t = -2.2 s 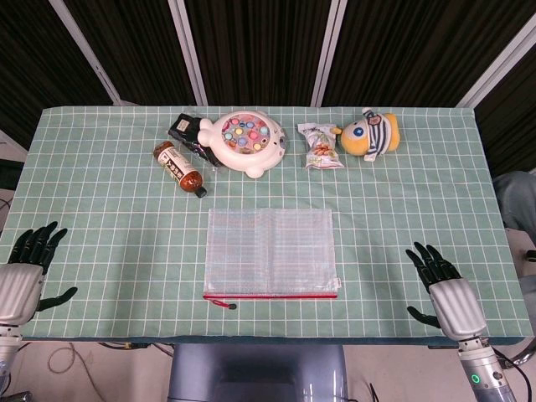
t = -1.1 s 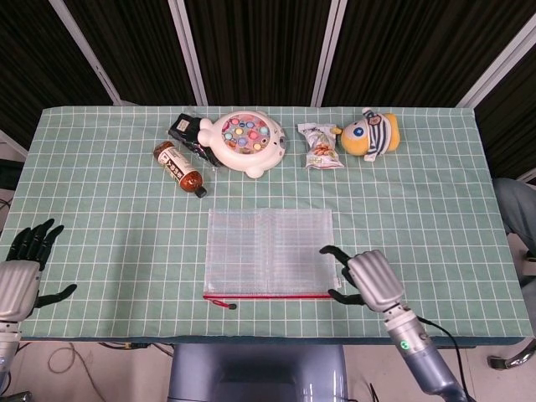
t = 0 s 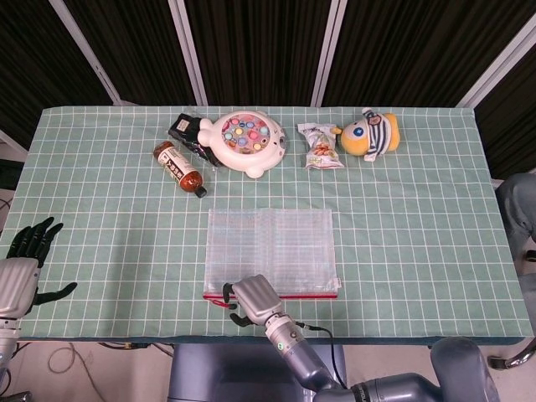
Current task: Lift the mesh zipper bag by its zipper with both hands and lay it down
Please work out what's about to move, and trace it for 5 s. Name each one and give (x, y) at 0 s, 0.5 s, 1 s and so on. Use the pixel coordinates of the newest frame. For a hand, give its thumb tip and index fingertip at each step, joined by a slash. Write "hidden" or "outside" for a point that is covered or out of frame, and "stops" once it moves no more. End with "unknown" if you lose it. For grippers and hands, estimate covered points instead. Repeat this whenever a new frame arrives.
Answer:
mesh bag with red zipper: (271, 254) (271, 254) (271, 254) (271, 254) (271, 254) (271, 254) (271, 254) (272, 254) (274, 252) (279, 244) (280, 241)
left robot hand: (76, 284)/(63, 224) (75, 283)/(61, 223) (75, 282)/(59, 222) (75, 282)/(59, 222) (75, 282)/(59, 222) (74, 282)/(58, 222) (74, 282)/(57, 222) (73, 282)/(57, 222) (75, 280)/(58, 220) (93, 258)/(85, 204) (130, 237)/(134, 201)
right robot hand: (230, 315)/(226, 301) (224, 313)/(222, 302) (221, 312)/(219, 301) (221, 308)/(221, 300) (223, 309)/(222, 302) (224, 309)/(223, 302) (225, 308)/(224, 302) (225, 302)/(224, 296) (231, 276)/(229, 270) (234, 246)/(232, 241) (230, 243)/(228, 237)

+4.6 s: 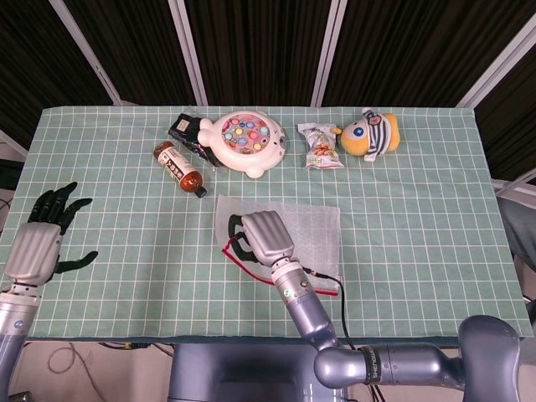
left robot hand: (97, 253)/(91, 200) (138, 233)/(144, 202) (173, 236)/(182, 213) (193, 249)/(202, 229) (205, 256)/(214, 235) (215, 257)/(222, 235) (221, 256)/(225, 237) (220, 253)/(223, 239) (218, 251)/(221, 241) (215, 247)/(220, 239) (219, 237)/(222, 230)
right robot hand: (234, 241)/(232, 235) (229, 243)/(227, 237) (226, 243)/(225, 238) (226, 243)/(224, 238) (225, 243)/(223, 238) (224, 244)/(223, 238) (224, 244)/(223, 238) (223, 244)/(222, 238) (223, 246)/(221, 239) (224, 244)/(222, 237) (235, 239)/(233, 233)

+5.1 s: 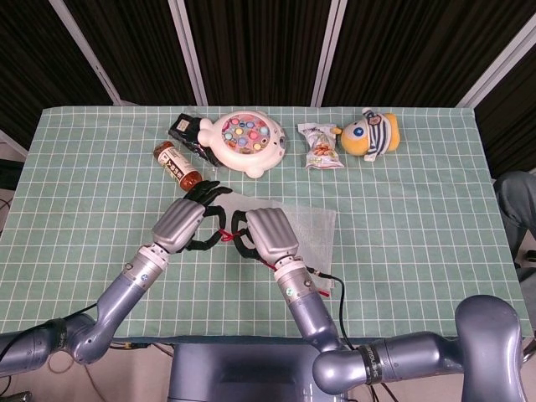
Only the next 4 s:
mesh bag with red zipper: (276, 239) (271, 234) (269, 227) (271, 214) (275, 202) (276, 200) (276, 205) (258, 235) (258, 235)
left robot hand: (220, 234)/(223, 228) (218, 224)/(219, 217) (216, 211)/(218, 204) (210, 205)/(212, 199) (204, 204)/(206, 198) (200, 205)/(202, 199) (198, 210)/(200, 204) (197, 233)/(202, 198) (148, 257)/(155, 211)
right robot hand: (237, 238)/(235, 232) (256, 235)/(255, 229) (275, 234)/(274, 228) (307, 220)/(306, 214) (343, 205)/(342, 199) (367, 200)/(368, 194) (374, 202)/(375, 196) (373, 219)/(389, 160) (391, 239)/(401, 177)

